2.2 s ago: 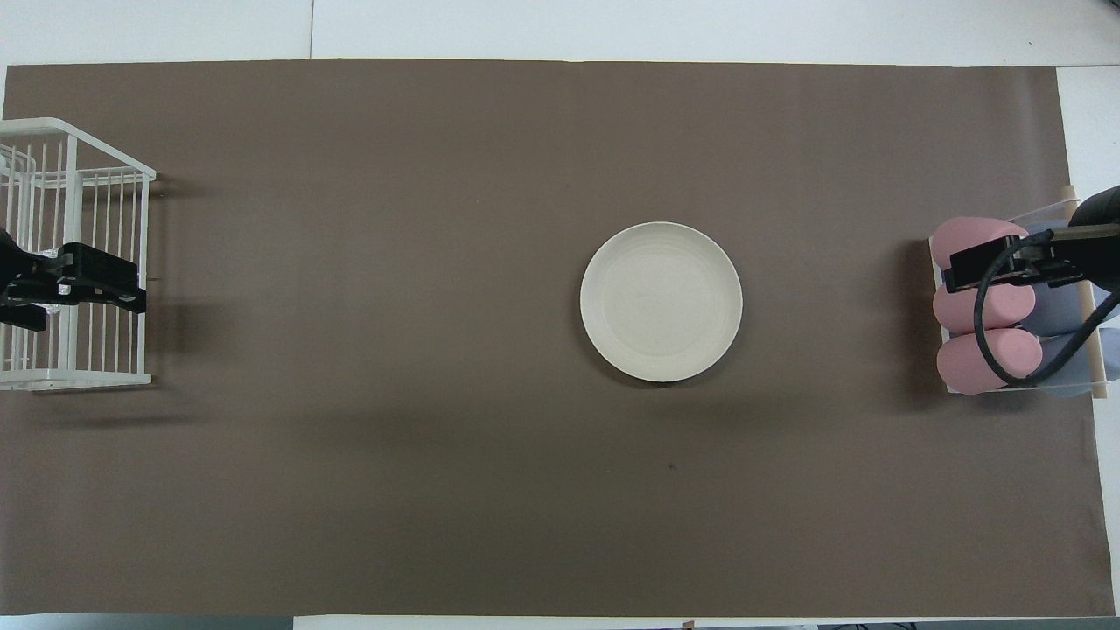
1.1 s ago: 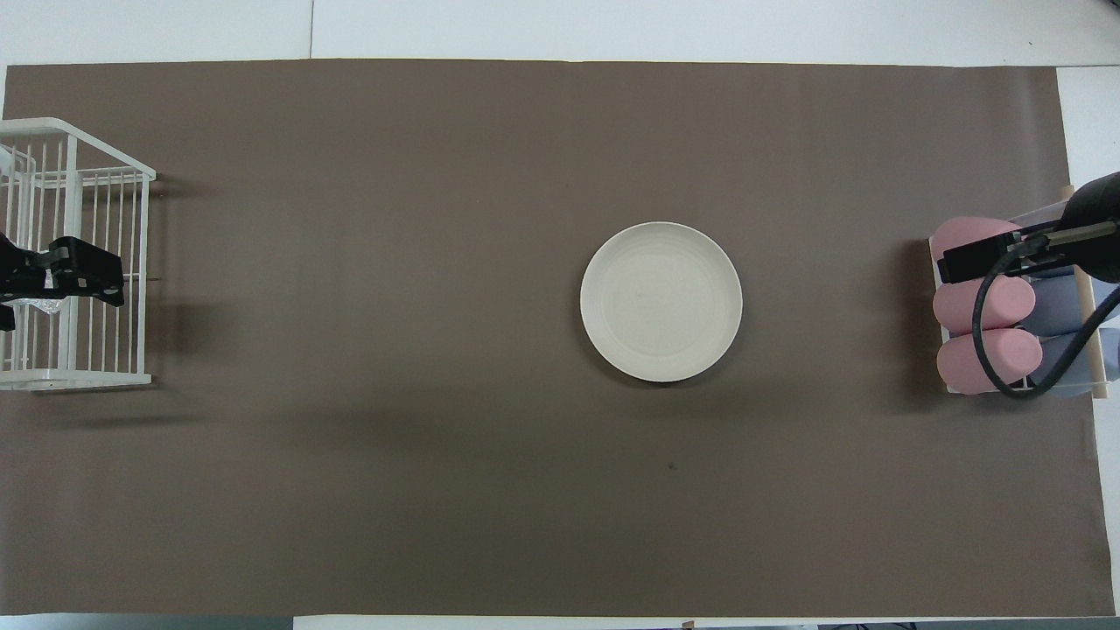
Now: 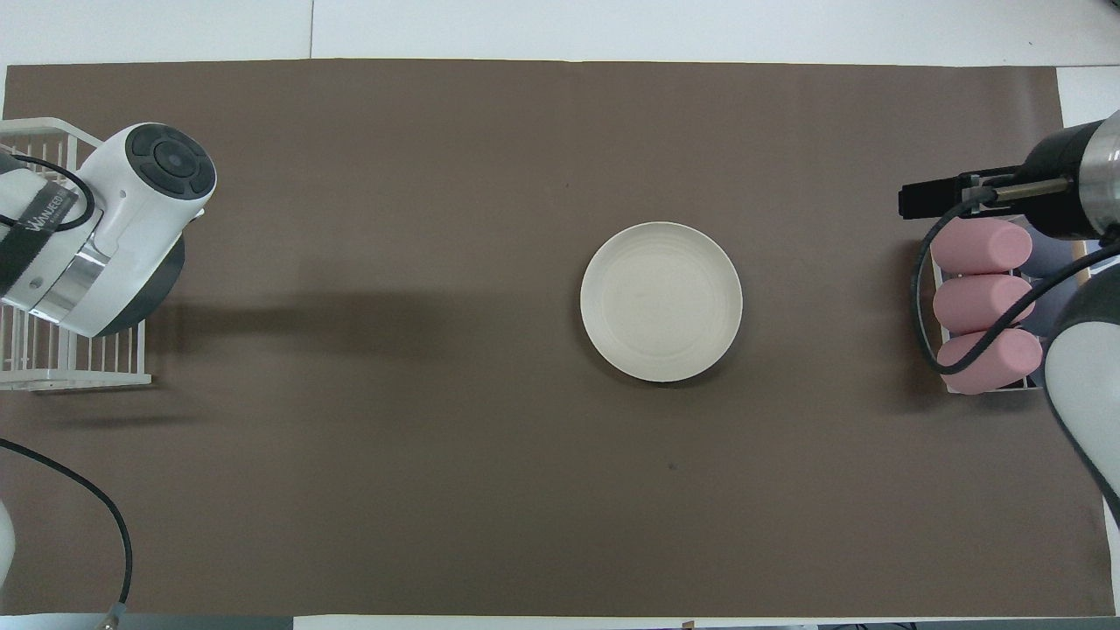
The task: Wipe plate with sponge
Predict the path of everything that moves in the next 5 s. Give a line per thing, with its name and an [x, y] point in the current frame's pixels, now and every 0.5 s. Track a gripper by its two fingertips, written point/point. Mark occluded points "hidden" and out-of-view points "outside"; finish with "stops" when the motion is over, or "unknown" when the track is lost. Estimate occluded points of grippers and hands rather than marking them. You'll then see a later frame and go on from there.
silver mesh sponge: hidden hidden hidden [104, 296] [235, 308] [353, 336] [444, 375] [489, 391] [518, 396] [535, 401] [534, 402]
robot's left gripper: [93, 277]/[5, 256] [57, 269]/[35, 263] [47, 258]/[41, 257] [112, 274]/[107, 275] [221, 279]/[218, 282] [316, 313]/[315, 317] [440, 363]/[439, 365] [457, 366]/[456, 367] [491, 378]/[491, 380] [515, 380]/[515, 382] [515, 380]/[514, 381]
robot's right gripper: [999, 193]/[902, 202] [925, 276]/[842, 233] [871, 322]/[810, 247] [829, 341]/[789, 251] [820, 343]/[801, 248] [768, 355]/[754, 262] [782, 362]/[767, 267] [731, 385]/[728, 287] [654, 401]/[656, 305] [551, 428]/[559, 334] [540, 442]/[532, 349]

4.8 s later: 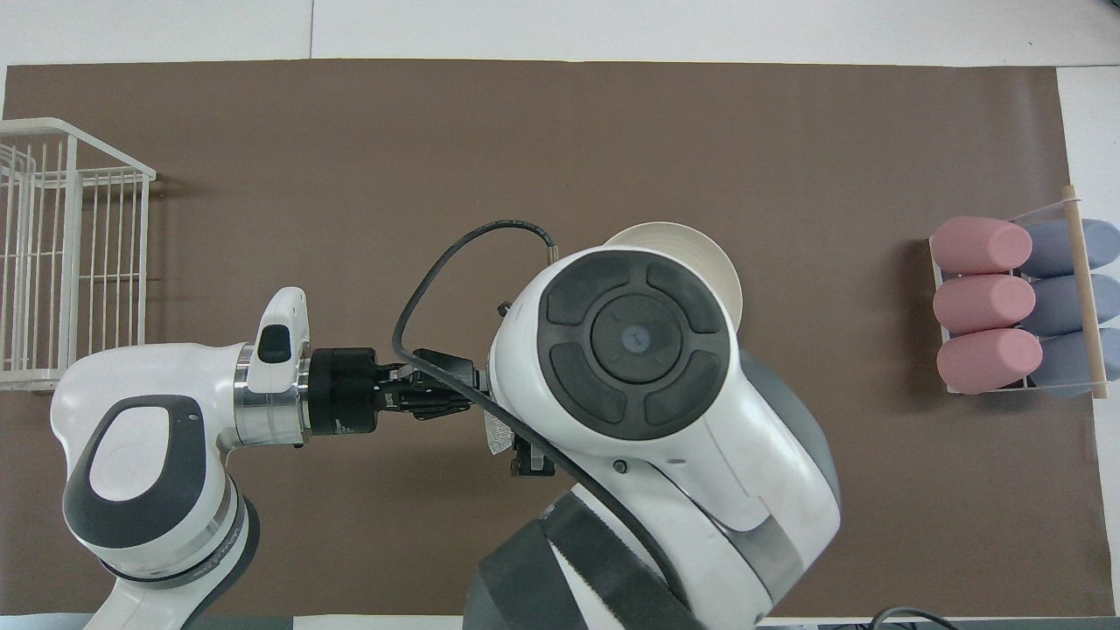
silver mesh sponge: [534, 403] [534, 401] [532, 402] [530, 403] [529, 403] [557, 374] [608, 337] [626, 344] [639, 337] [638, 337] [629, 340]
robot's left gripper: [515, 380]/[515, 381] [512, 379]/[512, 380] [511, 381]/[511, 383] [508, 382]/[508, 384] [507, 381]/[506, 384] [481, 378]/[469, 405] [409, 384]/[377, 409] [318, 396]/[266, 411] [293, 403]/[232, 412] [288, 403]/[227, 414] [283, 402]/[221, 414]
robot's right gripper: [525, 431]/[530, 336] [565, 458]/[546, 368] [565, 447]/[545, 359] [560, 414]/[553, 381] [552, 397]/[550, 386] [578, 369]/[576, 360] [624, 326]/[622, 319] [648, 336]/[645, 329] [645, 332]/[642, 326] [706, 305]/[703, 299] [646, 327]/[643, 322]

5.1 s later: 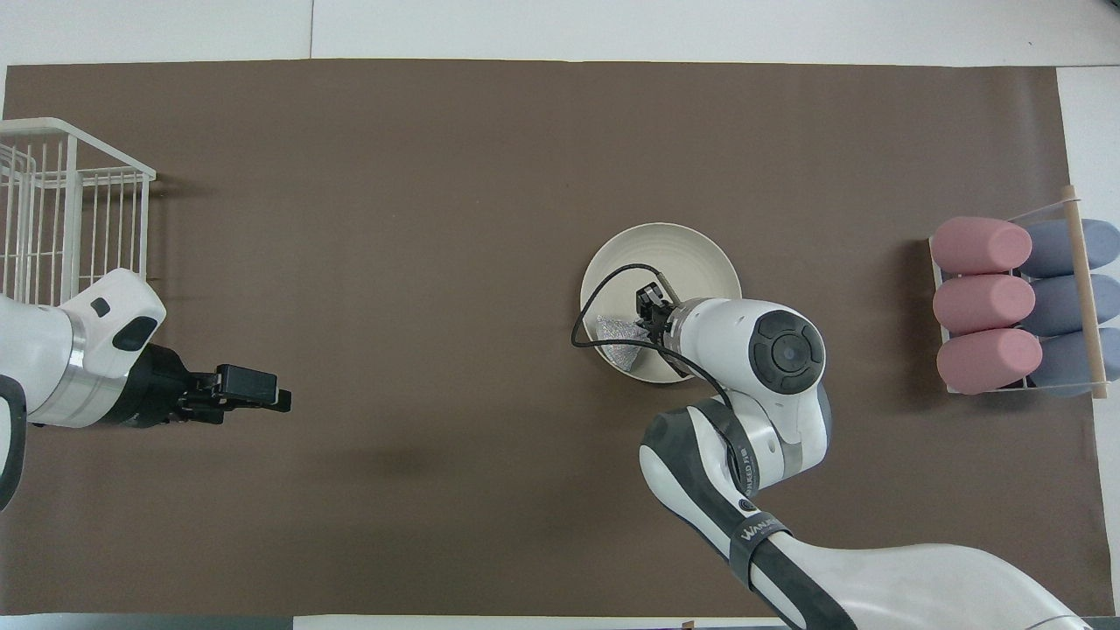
silver mesh sponge: [627, 341] [672, 320] [621, 341] [604, 335] [546, 333] [459, 342] [454, 344] [459, 349] [463, 356] stops
robot's left gripper: [283, 401]/[221, 414] [283, 400]/[221, 414] [283, 400]/[221, 414] [283, 400]/[221, 414] [288, 397]/[227, 413] [317, 351]/[289, 389] [370, 328]/[356, 361] [419, 323]/[403, 355] [428, 341]/[423, 350] [428, 348]/[427, 349] [424, 349]/[423, 351]
robot's right gripper: [646, 327]/[643, 321] [695, 304]/[691, 299] [640, 329]/[637, 323] [628, 328]/[625, 322] [575, 297]/[573, 289] [482, 342]/[481, 334] [485, 344]/[484, 335] [473, 359]/[472, 350] [480, 352]/[478, 344] [484, 352]/[482, 339] [581, 333]/[554, 267]

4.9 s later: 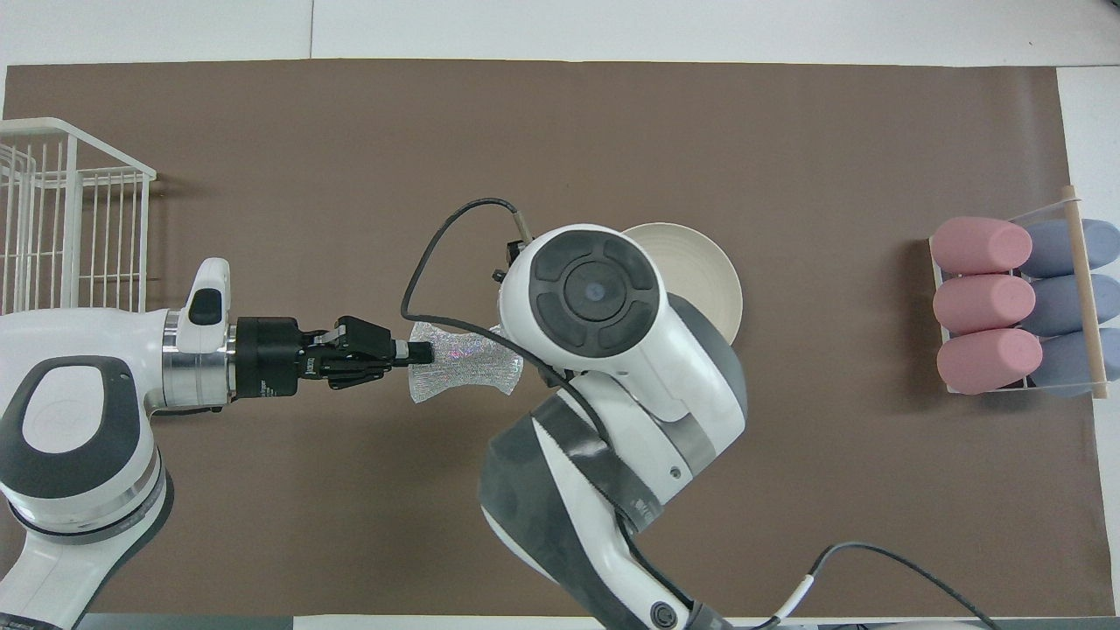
silver mesh sponge: [465, 360] [454, 357] [407, 364] [292, 399] hidden hidden hidden hidden hidden hidden hidden
robot's left gripper: [427, 350]/[426, 351] [419, 347]/[418, 348] [376, 349]/[374, 351] [298, 383]/[295, 384] [170, 397]/[165, 397] [37, 350]/[32, 350] [20, 269]/[15, 269] [69, 261]/[65, 261] [61, 259]/[58, 259] [60, 258]/[52, 258] [98, 257]/[21, 255]
robot's right gripper: [540, 340]/[525, 287] [686, 305]/[634, 245] [857, 260]/[778, 230] [990, 261]/[897, 255] [1031, 258]/[939, 263] [1051, 276]/[958, 283] [1057, 287]/[966, 292] stops

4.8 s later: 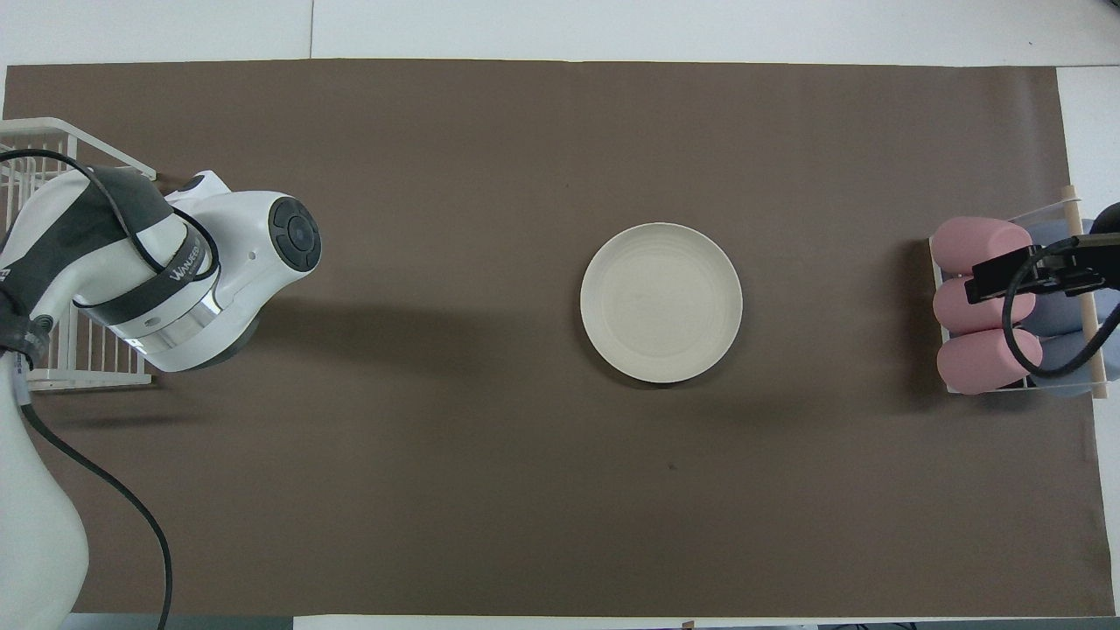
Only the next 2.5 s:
robot's left gripper: [81, 258]/[32, 257] [104, 257]/[17, 254] [115, 261]/[18, 266] [168, 274]/[74, 301] [149, 329]/[54, 353] [138, 311]/[40, 332]

